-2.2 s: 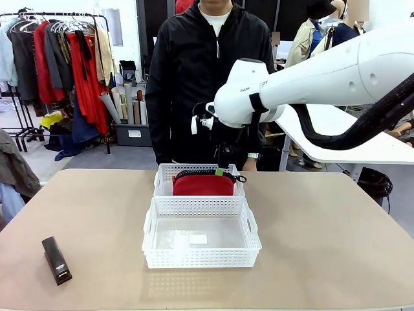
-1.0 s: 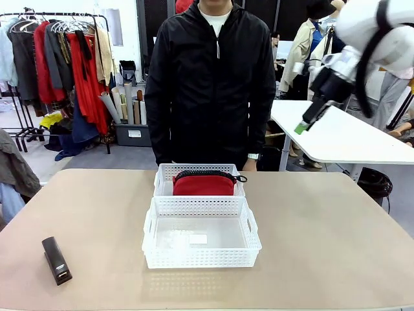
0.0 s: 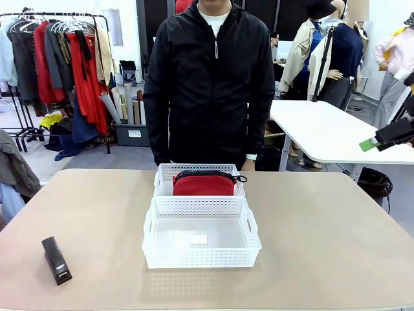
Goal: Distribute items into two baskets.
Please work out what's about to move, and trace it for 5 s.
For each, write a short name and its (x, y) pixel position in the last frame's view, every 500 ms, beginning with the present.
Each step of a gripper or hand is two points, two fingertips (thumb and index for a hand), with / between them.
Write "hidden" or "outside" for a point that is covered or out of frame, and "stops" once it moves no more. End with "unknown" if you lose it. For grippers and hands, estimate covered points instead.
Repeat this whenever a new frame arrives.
hand on the left: outside outside (128, 153)/(113, 155) (111, 181)/(85, 194) (109, 189)/(79, 204) (107, 192)/(76, 207) (106, 191)/(76, 207) (109, 187)/(79, 202) stops
robot's left gripper: outside outside outside outside outside outside outside (26, 148)/(1, 158) (48, 162)/(17, 175) (59, 174)/(26, 190) (71, 190)/(35, 208)
robot's right gripper: (376, 149)/(361, 148) (380, 148)/(365, 147) (367, 151)/(354, 149) stops

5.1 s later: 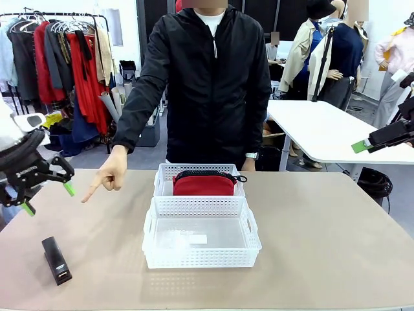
black stapler: (57, 260) (57, 260) (57, 260) (57, 260) (57, 260) (57, 260) (57, 260) (59, 260) (64, 259) (68, 257) (68, 257)
hand on the left: (112, 188)/(82, 201) (112, 189)/(83, 202) (111, 189)/(83, 203) (110, 191)/(81, 206) (109, 192)/(81, 207) (109, 194)/(81, 208) (109, 193)/(82, 209) (110, 193)/(83, 208) (121, 183)/(103, 195) (150, 171)/(144, 178) (168, 175)/(162, 181)
robot's left gripper: (72, 195)/(35, 213) (73, 221)/(33, 238) (77, 235)/(37, 251) (79, 243)/(40, 258) (80, 242)/(41, 258) (81, 243)/(42, 258) (83, 249)/(45, 265) (85, 253)/(49, 269) (79, 257)/(59, 266) (76, 258)/(63, 264) (76, 258)/(63, 264)

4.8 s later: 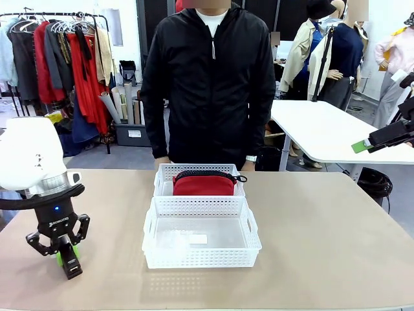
black stapler: (68, 257) (68, 257) (49, 247) (13, 218) (14, 170) (24, 147) (27, 144) stops
hand on the left: (168, 175)/(162, 181) outside outside outside outside outside outside (193, 152)/(188, 155) (201, 156)/(194, 165) (208, 160)/(200, 175) (211, 161)/(202, 176)
hand on the right: (243, 178)/(246, 186) (244, 178)/(248, 185) (244, 178)/(248, 185) (244, 178)/(248, 185) (243, 177)/(247, 185) (241, 176)/(245, 184) (240, 176)/(244, 184) (239, 176)/(243, 183) (244, 176)/(248, 183) (248, 176)/(252, 183) (255, 176)/(259, 184)
robot's left gripper: (76, 258)/(63, 264) (76, 258)/(63, 264) (56, 249)/(41, 252) (20, 223)/(5, 222) (12, 177)/(3, 173) (26, 145)/(20, 140) (29, 149)/(24, 144) stops

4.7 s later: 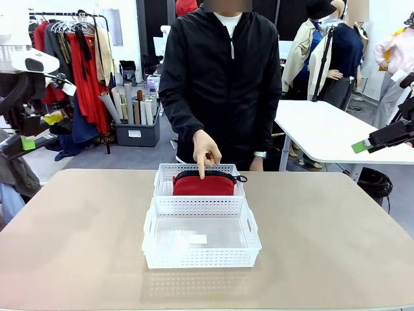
black stapler: (28, 145) (28, 145) (28, 145) (39, 148) (77, 151) (114, 154) (139, 159) (147, 161) (147, 162) (145, 168) (152, 184)
hand on the right: (250, 176)/(254, 183) (258, 177)/(262, 185) (260, 178)/(264, 185) (255, 178)/(259, 186) (252, 178)/(256, 185) (249, 177)/(253, 185) stops
robot's left gripper: (29, 148)/(23, 143) (29, 148)/(23, 143) (29, 148)/(24, 144) (42, 151)/(36, 147) (78, 153)/(73, 147) (119, 155)/(115, 150) (145, 164)/(142, 160) (148, 166)/(145, 161) (147, 166)/(145, 161) (145, 172)/(143, 167) (153, 191)/(151, 186)

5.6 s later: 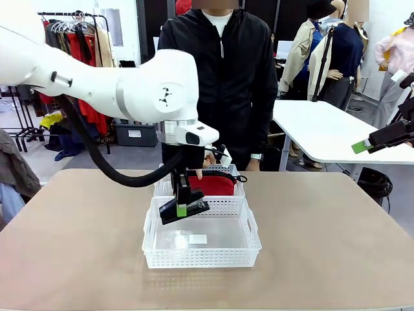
black stapler: (184, 208) (196, 218) (204, 229) (204, 236) (203, 241) stops
robot's left gripper: (184, 214)/(182, 208) (196, 224)/(195, 217) (204, 236)/(203, 229) (205, 243)/(204, 235) (204, 248)/(202, 241) (204, 245)/(201, 231) (208, 229)/(200, 209) (208, 233)/(201, 213) (209, 232)/(201, 212) (203, 213)/(193, 197) (166, 157)/(154, 154)

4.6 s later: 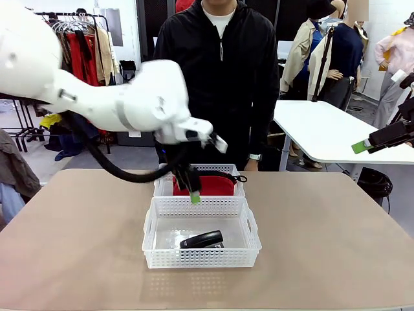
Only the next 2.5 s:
robot's left gripper: (197, 201)/(186, 188) (157, 148)/(145, 146) (107, 141)/(97, 143) (72, 134)/(67, 137) stops

